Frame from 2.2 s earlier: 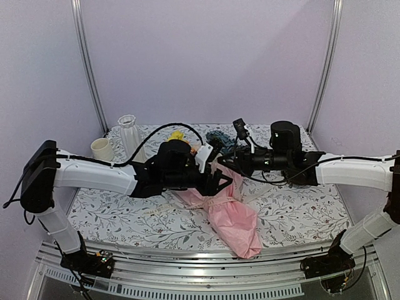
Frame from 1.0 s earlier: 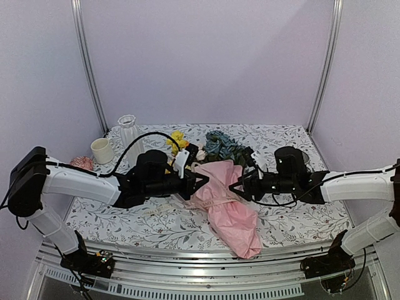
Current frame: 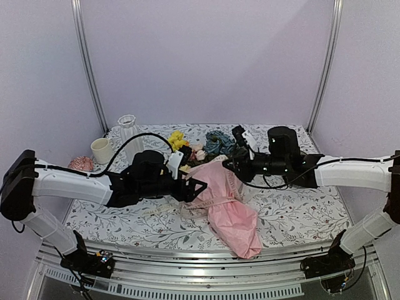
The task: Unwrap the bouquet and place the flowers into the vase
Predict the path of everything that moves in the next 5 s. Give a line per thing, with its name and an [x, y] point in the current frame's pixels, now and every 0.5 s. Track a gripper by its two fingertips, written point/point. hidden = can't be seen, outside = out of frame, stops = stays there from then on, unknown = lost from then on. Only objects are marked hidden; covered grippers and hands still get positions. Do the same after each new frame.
cream ribbon: [210, 197] [211, 189] [211, 189] [211, 189] [211, 189] [211, 190] [205, 196] [192, 206] [187, 207] stops
robot's left gripper: [191, 177]/[206, 185] [191, 166]/[208, 177] [195, 186]/[205, 195] [214, 182]/[224, 186] [218, 183]/[229, 188] [227, 186]/[234, 188] [205, 158]/[205, 158] [152, 168]/[152, 168] [141, 180]/[141, 180] [140, 183]/[140, 183] [139, 183]/[139, 183]
robot's right gripper: [223, 164]/[224, 164] [216, 149]/[217, 149] [216, 150]/[217, 149] [216, 150]/[217, 149] [215, 149]/[216, 149] [214, 148]/[215, 147] [220, 152]/[228, 148] [206, 193]/[213, 183] [183, 207]/[189, 196] [181, 213]/[187, 202] [185, 214]/[188, 208]

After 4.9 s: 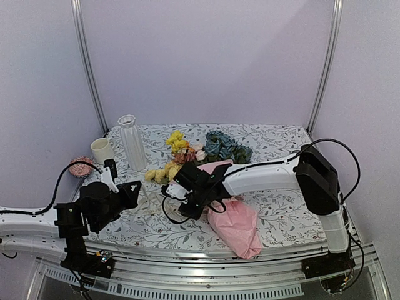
cream ribbon: [185, 206] [185, 206] [196, 205] [207, 203] [209, 202] [208, 202] [207, 204] [203, 206] [194, 207] stops
robot's left gripper: [139, 183]/[139, 183] [138, 182]/[138, 182] [136, 183]/[136, 183] [133, 181]/[133, 181] [126, 181]/[126, 181] [117, 179]/[117, 179] [105, 184]/[119, 175] [84, 175]/[102, 159] [62, 159]/[78, 141] [82, 167]/[98, 152] [82, 165]/[98, 150]
robot's right gripper: [183, 215]/[188, 206] [190, 200]/[191, 199] [230, 152]/[230, 151] [290, 146]/[291, 146] [307, 147]/[307, 147] [308, 145]/[309, 146] [300, 145]/[312, 150] [299, 138]/[319, 148] [296, 137]/[316, 146] [284, 150]/[302, 157] [279, 173]/[298, 181]

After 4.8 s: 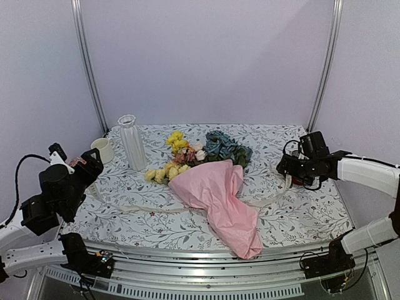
robot's left gripper: [82, 166]/[98, 150] [81, 165]/[95, 150] [80, 167]/[95, 152] [65, 172]/[79, 155] [40, 170]/[48, 150] [36, 160]/[43, 139] [105, 160]/[124, 150] [149, 179]/[168, 176] [160, 191]/[179, 190] [162, 193]/[178, 190] [166, 188]/[181, 186]
robot's right gripper: [278, 167]/[297, 176] [280, 183]/[296, 190] [285, 185]/[286, 186] [298, 160]/[299, 160] [303, 158]/[304, 158] [301, 157]/[305, 159] [288, 149]/[302, 155] [262, 162]/[274, 165] [244, 187]/[254, 188] [235, 203]/[243, 202] [244, 208]/[250, 207]

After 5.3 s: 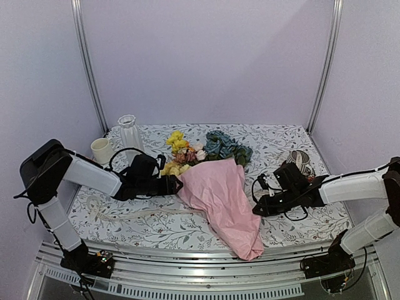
pink wrapping paper: [224, 204] [225, 201] [226, 200] [222, 202] [214, 215] [200, 219] [200, 219] [200, 220] [200, 220] [200, 220] [210, 219]
robot's left gripper: [167, 186]/[182, 184] [170, 181]/[184, 180] [172, 176]/[188, 175] [152, 159]/[171, 158] [128, 155]/[148, 153] [138, 163]/[154, 163] [160, 181]/[175, 182] [158, 190]/[175, 189] stops
robot's right gripper: [254, 211]/[256, 211] [262, 205]/[264, 205] [254, 204]/[258, 203] [229, 202]/[233, 200] [184, 226]/[187, 222] [178, 244]/[182, 239] [188, 201]/[199, 193] [192, 207]/[207, 199] [198, 205]/[211, 199] [211, 195]/[211, 195] [266, 173]/[267, 173]

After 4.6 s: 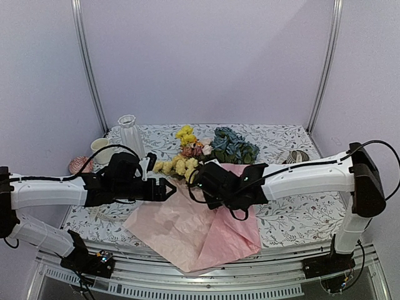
pink wrapping paper: [200, 220] [213, 219] [220, 218] stops
robot's left gripper: [159, 190]/[176, 190] [161, 191]/[178, 191] [163, 190]/[180, 190] [168, 186]/[179, 186] [181, 193]/[181, 193] [178, 198]/[178, 198] [169, 204]/[169, 204] [164, 199]/[164, 199] [170, 200]/[170, 200] [168, 208]/[168, 208] [160, 206]/[160, 206]
robot's right gripper: [215, 189]/[216, 189] [280, 176]/[280, 176] [302, 179]/[312, 183] [284, 158]/[301, 160] [251, 179]/[252, 179] [261, 191]/[262, 191] [275, 196]/[275, 196] [290, 191]/[290, 191] [274, 188]/[274, 188] [278, 198]/[278, 198] [289, 198]/[290, 198]

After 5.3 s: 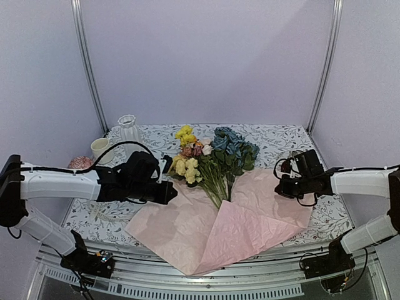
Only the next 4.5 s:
pink wrapping paper: [221, 220] [221, 220] [222, 221] [227, 228] [229, 231] [229, 231] [229, 231] [229, 231] [229, 228] [228, 222]
robot's left gripper: [176, 194]/[177, 195] [213, 220]/[213, 220] [240, 250]/[240, 250] [234, 280]/[234, 280] [231, 279]/[231, 279] [206, 218]/[208, 220] [176, 203]/[187, 205] [173, 200]/[183, 201] [170, 202]/[178, 202] [169, 193]/[177, 193]
robot's right gripper: [276, 190]/[276, 190] [259, 197]/[259, 197] [257, 201]/[258, 201] [258, 200]/[259, 200] [259, 201]/[259, 201] [261, 207]/[261, 207] [257, 207]/[258, 207] [251, 198]/[252, 199] [250, 194]/[250, 194] [249, 185]/[250, 185]

